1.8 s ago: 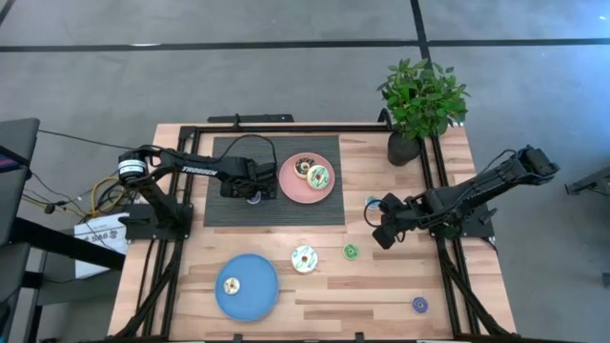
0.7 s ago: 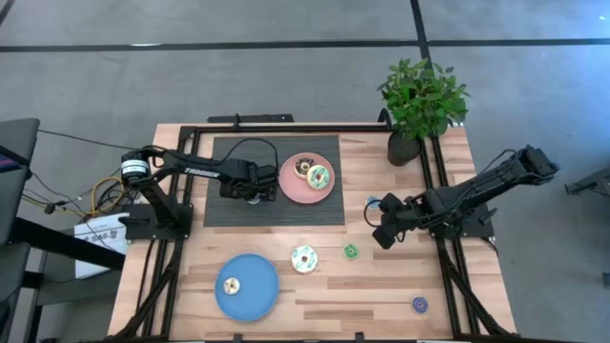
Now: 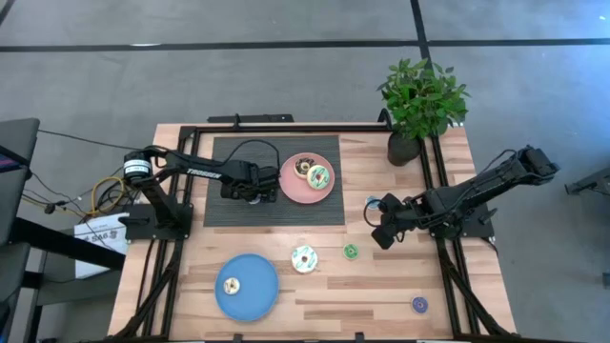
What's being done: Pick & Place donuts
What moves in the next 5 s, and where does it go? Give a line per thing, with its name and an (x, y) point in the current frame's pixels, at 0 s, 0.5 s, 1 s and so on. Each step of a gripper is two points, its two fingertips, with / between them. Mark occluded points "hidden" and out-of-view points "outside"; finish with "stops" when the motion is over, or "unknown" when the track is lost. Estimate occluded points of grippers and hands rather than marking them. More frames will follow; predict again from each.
robot's left gripper: (247, 197)/(262, 198) (246, 197)/(262, 198) (246, 197)/(262, 198) (248, 197)/(260, 198) (253, 197)/(265, 200) (243, 239)/(256, 241) (234, 268)/(247, 268) (234, 267)/(247, 267) (234, 267)/(247, 268) (230, 267)/(251, 268) (220, 246)/(242, 247)

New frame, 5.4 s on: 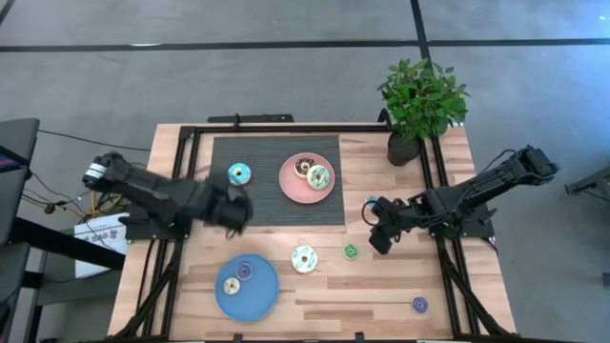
large blue donut: (239, 173) (239, 173) (239, 173) (239, 173) (238, 174) (239, 173) (251, 167) (277, 166) (290, 171) stops
robot's left gripper: (213, 197)/(235, 201) (222, 167)/(241, 172) (220, 164)/(238, 170) (224, 169)/(240, 175) (229, 171)/(239, 175) (232, 173)/(239, 175) (238, 165)/(244, 165) (274, 161)/(280, 163) (288, 166)/(294, 169) stops
robot's right gripper: (372, 231)/(372, 231) (368, 226)/(368, 226) (361, 220)/(361, 220) stops

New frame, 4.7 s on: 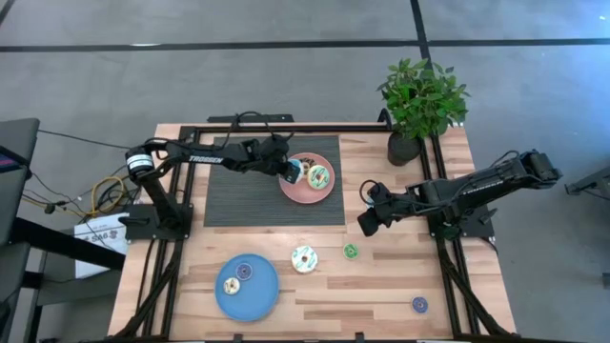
robot's left gripper: (287, 166)/(293, 169) (285, 166)/(294, 171) (280, 165)/(289, 171) (273, 169)/(281, 178) (277, 208)/(277, 209) (261, 238)/(261, 238) (263, 236)/(263, 236) (256, 233)/(256, 233) (250, 232)/(250, 232) stops
robot's right gripper: (361, 219)/(361, 219) (361, 218)/(361, 218) (361, 218)/(361, 218) (361, 218)/(361, 218) (373, 221)/(373, 221) (367, 211)/(367, 211) (367, 228)/(367, 228) (364, 239)/(364, 239) (353, 250)/(362, 245) (346, 252)/(362, 244) (343, 256)/(359, 247)

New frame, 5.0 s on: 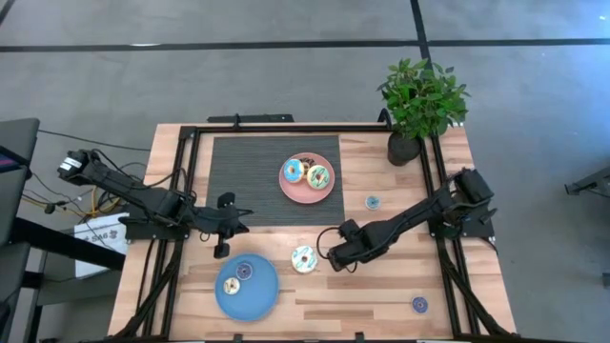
robot's right gripper: (343, 256)/(359, 247) (346, 253)/(361, 245) (340, 248)/(355, 241) (343, 249)/(353, 244) (340, 251)/(348, 245) (286, 257)/(291, 249) (262, 274)/(266, 264) (260, 281)/(265, 271) (260, 284)/(267, 269) (263, 276)/(269, 261) (295, 266)/(298, 257)

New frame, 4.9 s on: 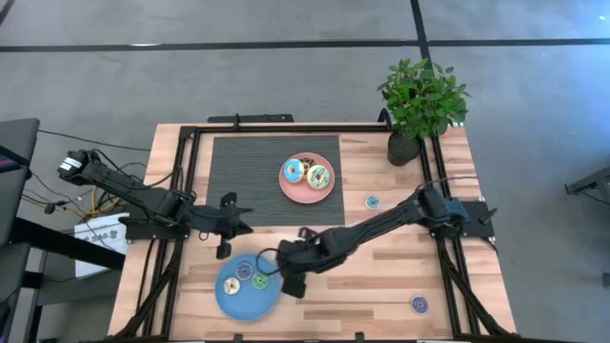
robot's left gripper: (253, 231)/(253, 231) (270, 229)/(270, 229) (301, 240)/(301, 240) (308, 229)/(310, 233) (301, 217)/(309, 231) (301, 216)/(309, 233) (297, 221)/(306, 237) (300, 235)/(306, 252) (299, 243)/(305, 260) (301, 246)/(305, 259) (303, 244)/(307, 254)
robot's right gripper: (287, 269)/(290, 258) (348, 253)/(351, 247) (380, 245)/(381, 239) (383, 243)/(384, 237) stops

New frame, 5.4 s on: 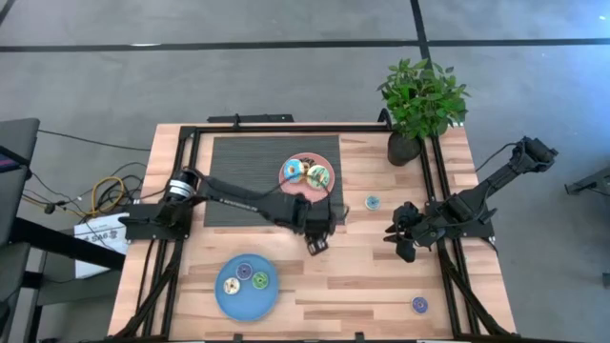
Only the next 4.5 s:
robot's left gripper: (313, 222)/(318, 231) (299, 172)/(303, 182) (300, 171)/(303, 181) (302, 174)/(305, 184) (296, 177)/(299, 187) (299, 176)/(302, 185) (298, 173)/(301, 182) stops
robot's right gripper: (385, 239)/(386, 233) (382, 233)/(384, 227) (379, 224)/(382, 219) stops

